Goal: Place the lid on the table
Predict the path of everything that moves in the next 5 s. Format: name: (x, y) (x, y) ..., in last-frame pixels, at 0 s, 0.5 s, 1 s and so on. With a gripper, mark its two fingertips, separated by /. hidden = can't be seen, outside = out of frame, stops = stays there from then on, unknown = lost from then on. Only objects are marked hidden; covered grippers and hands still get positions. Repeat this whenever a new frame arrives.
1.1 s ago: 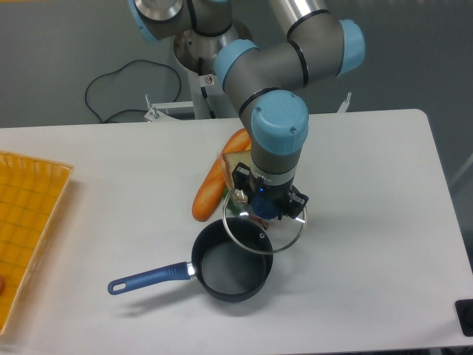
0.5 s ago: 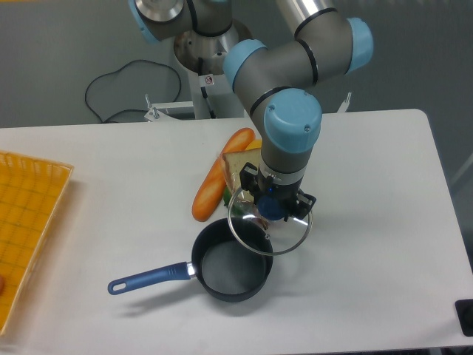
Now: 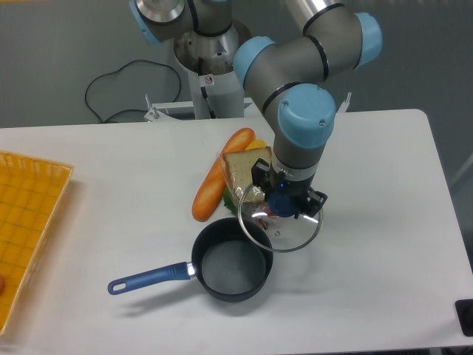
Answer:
glass lid with blue knob: (280, 217) (295, 213) (309, 212) (322, 211) (335, 210) (351, 215) (354, 222) (351, 226) (350, 229) stops
gripper: (295, 213)/(270, 199) (310, 211)/(286, 195) (324, 211)/(300, 195) (336, 211)/(314, 194) (348, 210)/(326, 194) (368, 216)/(345, 199) (369, 223)/(347, 207) (366, 228)/(344, 212) (364, 231)/(343, 215) stops

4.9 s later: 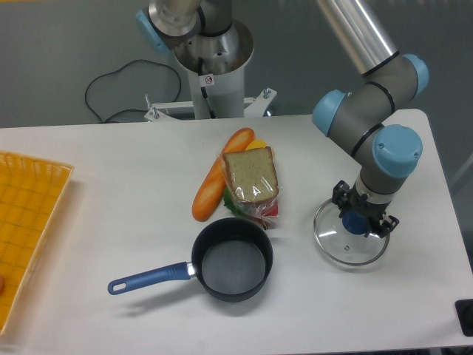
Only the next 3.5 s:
gripper: (366, 233)/(345, 217) (365, 233)/(344, 217) (365, 233)/(344, 218) (365, 235)/(344, 219) (364, 233)/(343, 217) (369, 235)/(341, 214) (371, 236)/(339, 212) (374, 229)/(342, 205)

